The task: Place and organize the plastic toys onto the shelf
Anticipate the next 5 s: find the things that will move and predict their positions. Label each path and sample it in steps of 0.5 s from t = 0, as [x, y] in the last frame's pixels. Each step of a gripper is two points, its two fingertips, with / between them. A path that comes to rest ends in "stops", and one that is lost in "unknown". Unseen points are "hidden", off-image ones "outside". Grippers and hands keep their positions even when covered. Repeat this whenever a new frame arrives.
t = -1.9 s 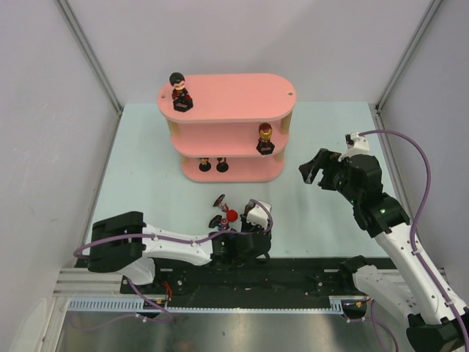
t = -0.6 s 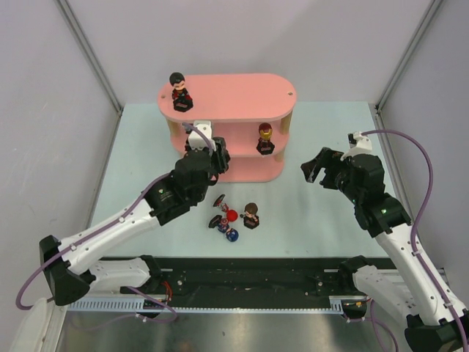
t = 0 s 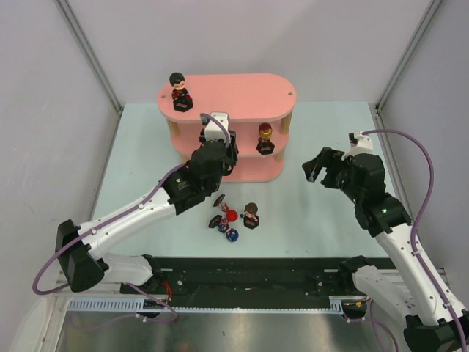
robot's left gripper: [221, 139]/[233, 140] [221, 137]/[233, 138] [220, 131]/[232, 130] [219, 129]/[230, 128] [219, 133]/[231, 133] [220, 134]/[231, 133] [218, 136]/[234, 135] [212, 136]/[237, 134] [207, 138]/[234, 136] [195, 140]/[222, 137] [193, 163]/[215, 161]

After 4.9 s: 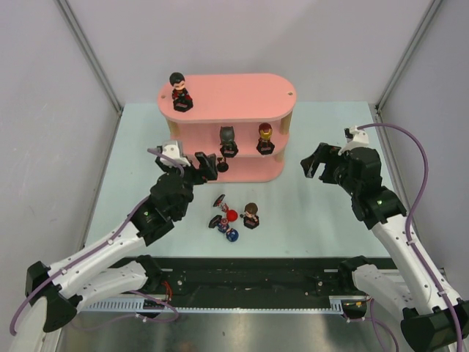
robot's left gripper: [188, 157]/[213, 154] [217, 169]/[217, 169] [225, 168]/[225, 168] [231, 160]/[231, 160] [231, 160]/[231, 160] [230, 158]/[230, 158] [230, 157]/[230, 157] [230, 156]/[230, 156] [231, 155]/[231, 155] [220, 155]/[220, 155] [208, 180]/[221, 182]

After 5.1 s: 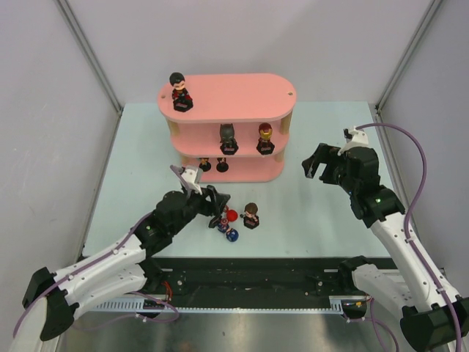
brown-haired figurine: [251, 216] [251, 216] [251, 216] [251, 216] [251, 216] [251, 216] [251, 216] [251, 216] [251, 215] [252, 210] [232, 190]
robot's left gripper: [212, 190]/[229, 195] [227, 200]/[248, 211] [234, 204]/[257, 213] [236, 205]/[258, 212] [240, 208]/[261, 215] [241, 209]/[259, 215] [243, 210]/[257, 215] [245, 211]/[256, 214] [246, 211]/[255, 214] [247, 207]/[255, 210] [234, 184]/[243, 186]

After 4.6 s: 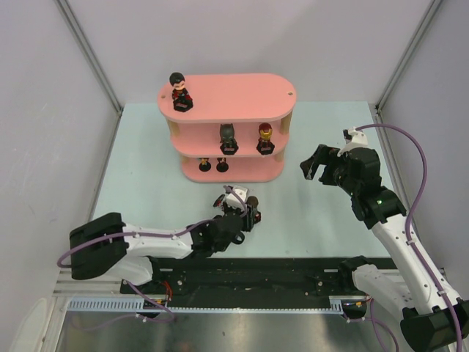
brown-haired figurine: [252, 210] [229, 186] [206, 162] [197, 147] [196, 140] stops
robot's left gripper: [248, 206]/[256, 208] [229, 181]/[239, 182] [192, 160]/[201, 159] [192, 143]/[202, 142] [189, 134]/[198, 133] [188, 132]/[198, 132] [188, 132]/[198, 131] [188, 133]/[197, 132] [188, 136]/[197, 135] [186, 137]/[200, 136] [182, 138]/[202, 135]

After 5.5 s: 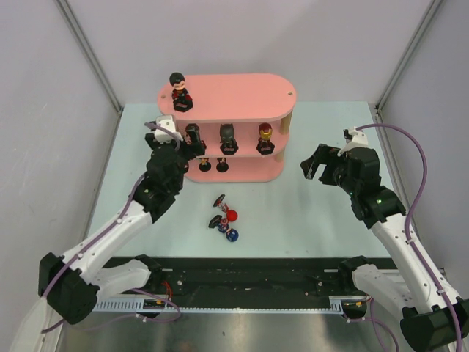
robot's left gripper: [171, 135]/[196, 131] [153, 162]/[178, 156] [159, 181]/[184, 176] [165, 182]/[189, 177] [167, 182]/[192, 178] [168, 182]/[192, 178] [169, 183]/[193, 178] [170, 183]/[193, 178] [175, 182]/[198, 178] [175, 181]/[199, 178] [179, 182]/[202, 180]
robot's right gripper: [303, 163]/[326, 167] [299, 166]/[321, 170] [261, 203]/[282, 199] [234, 228]/[252, 221] [227, 232]/[242, 226] [226, 233]/[241, 227] [226, 233]/[244, 226] [231, 231]/[250, 221] [226, 236]/[242, 227] [226, 237]/[236, 231] [229, 236]/[237, 231]

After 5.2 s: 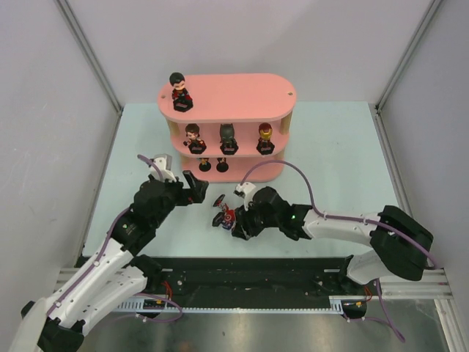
blue Captain America figurine: [228, 224] [251, 234] [276, 244] [278, 240] [276, 237] stops
robot's left gripper: [184, 183]/[206, 182] [186, 184]/[209, 184] [185, 183]/[207, 184] [186, 183]/[208, 184] [188, 183]/[211, 184] [196, 177]/[217, 180] [200, 172]/[221, 177] [200, 172]/[221, 177] [202, 173]/[223, 178] [202, 173]/[223, 178] [206, 172]/[227, 177]
robot's right gripper: [233, 233]/[240, 227] [258, 246]/[266, 239] [280, 250]/[289, 244] [277, 241]/[291, 232] [269, 230]/[290, 220] [267, 212]/[293, 217] [266, 214]/[287, 222] [267, 215]/[289, 223] [276, 215]/[300, 225] [282, 207]/[304, 217] [270, 217]/[290, 226]

